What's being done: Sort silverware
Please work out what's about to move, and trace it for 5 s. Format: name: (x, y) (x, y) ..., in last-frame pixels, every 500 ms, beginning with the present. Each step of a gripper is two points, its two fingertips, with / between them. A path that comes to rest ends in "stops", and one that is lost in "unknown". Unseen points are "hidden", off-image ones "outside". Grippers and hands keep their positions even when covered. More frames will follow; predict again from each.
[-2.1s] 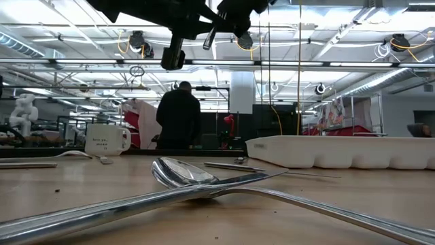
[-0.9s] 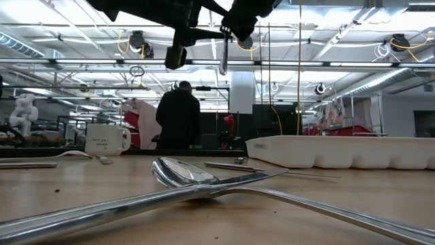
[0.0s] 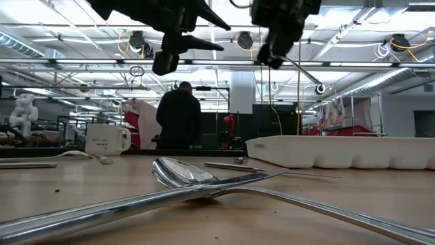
silver fork: (296, 66) (320, 77) (340, 93) (366, 113) (400, 131) hidden hidden hidden hidden hidden hidden
robot's left gripper: (223, 47)/(229, 28) (216, 58)/(223, 39) (216, 58)/(223, 40) (216, 61)/(224, 43) (212, 68)/(220, 51) (212, 68)/(220, 51) (212, 68)/(220, 51) (212, 68)/(220, 51) (185, 83)/(195, 75) (94, 112)/(104, 116) (54, 146)/(65, 151)
robot's right gripper: (272, 52)/(272, 52) (301, 69)/(301, 69) (319, 82)/(319, 82) (339, 98)/(339, 98) (366, 119)/(366, 119) (364, 138)/(364, 138) (359, 143)/(359, 144) (353, 137)/(354, 139) (328, 92)/(328, 94) (316, 80)/(316, 83) (313, 79)/(314, 82)

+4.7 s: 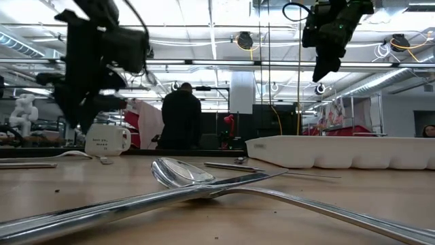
silver spoon: (48, 157) (48, 157) (50, 157) (67, 147) (132, 82) (198, 18) (214, 18) (214, 25) (211, 33) (208, 36) (206, 39)
robot's left gripper: (73, 128)/(83, 133) (59, 156)/(70, 160) (65, 163)/(67, 164) (85, 149)/(85, 149) (168, 77)/(168, 77) (203, 14)/(203, 13) (220, 17)/(220, 16) (222, 14)/(222, 14) (219, 29)/(219, 29) (216, 33)/(216, 33) (216, 34)/(216, 34)
robot's right gripper: (313, 79)/(314, 82) (313, 79)/(314, 82) (313, 79)/(314, 82) (309, 75)/(309, 78) (280, 46)/(280, 51) (249, 9)/(247, 18) (222, 9)/(220, 22) outside/(229, 13) (242, 2)/(237, 17) (233, 11)/(230, 23) (218, 26)/(214, 37)

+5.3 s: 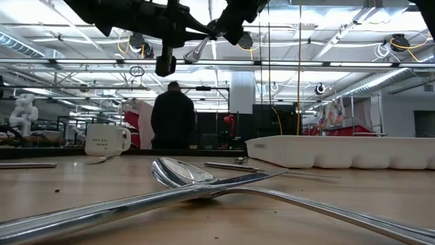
silver spoon: (207, 40) (217, 43) (230, 48) (258, 57) (285, 67) (308, 82) (326, 106) (340, 129) hidden hidden hidden
robot's left gripper: (216, 34)/(216, 34) (216, 37)/(217, 36) (212, 53)/(216, 37) (203, 70)/(209, 54) (198, 77)/(204, 61) (196, 80)/(202, 64) (196, 80)/(202, 64) (196, 80)/(203, 66) (196, 81)/(203, 66) (192, 86)/(199, 72) (192, 87)/(199, 73)
robot's right gripper: (216, 27)/(214, 34) (217, 31)/(217, 31) (232, 39)/(232, 39) (289, 35)/(289, 35) (291, 43)/(291, 43) (313, 81)/(313, 81) (329, 103)/(329, 103) (324, 117)/(324, 117) (322, 130)/(322, 130) (313, 142)/(313, 142) (314, 142)/(314, 143)

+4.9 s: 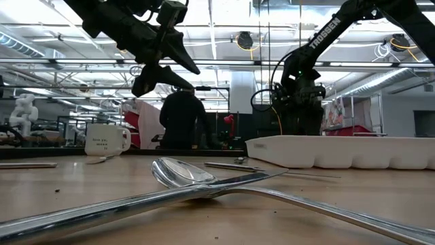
silver table knife: (265, 170) (265, 170) (265, 170) (265, 170) (265, 170) (265, 170) (265, 170) (267, 170) (268, 170) (273, 168) (280, 169)
robot's left gripper: (192, 87)/(199, 73) (192, 87)/(199, 73) (192, 87)/(199, 73) (180, 101)/(189, 93) (136, 126)/(147, 123) (119, 130)/(129, 130) stops
robot's right gripper: (314, 142)/(314, 143) (313, 141)/(313, 145) (317, 137)/(315, 141) (289, 100)/(287, 100) (225, 69)/(226, 70) (217, 120)/(222, 123) (219, 140)/(229, 144) (226, 172)/(237, 173) (235, 185)/(241, 185) (239, 183)/(239, 183) (237, 167)/(237, 167)

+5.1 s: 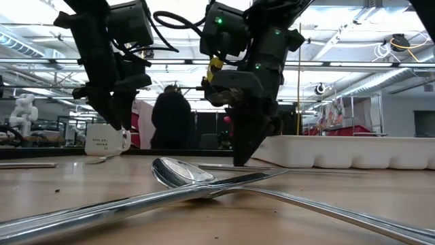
silver table knife: (281, 169) (293, 170) (314, 172) (335, 174) (335, 174) (336, 173) (336, 172) (338, 173) stops
robot's right gripper: (238, 167)/(238, 167) (246, 168)/(250, 170) (273, 167)/(274, 168) (278, 146)/(277, 148) (292, 179)/(290, 178) (304, 201)/(304, 200) (297, 188)/(297, 188) (293, 163)/(293, 163) (297, 154)/(297, 155) (274, 163)/(277, 166) (290, 200)/(289, 197)

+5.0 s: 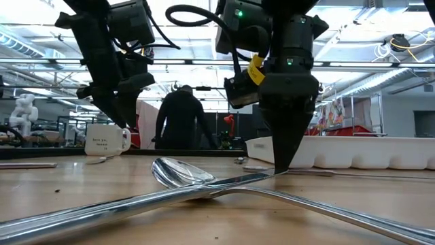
silver table knife: (341, 174) (341, 172) (357, 175) (357, 175) (357, 175) (357, 175) (357, 174) (362, 167) (326, 131) (305, 105) (287, 83)
robot's right gripper: (290, 200)/(289, 197) (287, 190)/(287, 190) (288, 161)/(288, 162) (340, 154)/(338, 157) (322, 164)/(315, 162) (333, 207)/(329, 202) (336, 205)/(336, 205) (327, 170)/(327, 170) (304, 133)/(304, 133) (282, 88)/(282, 88) (259, 81)/(259, 81)

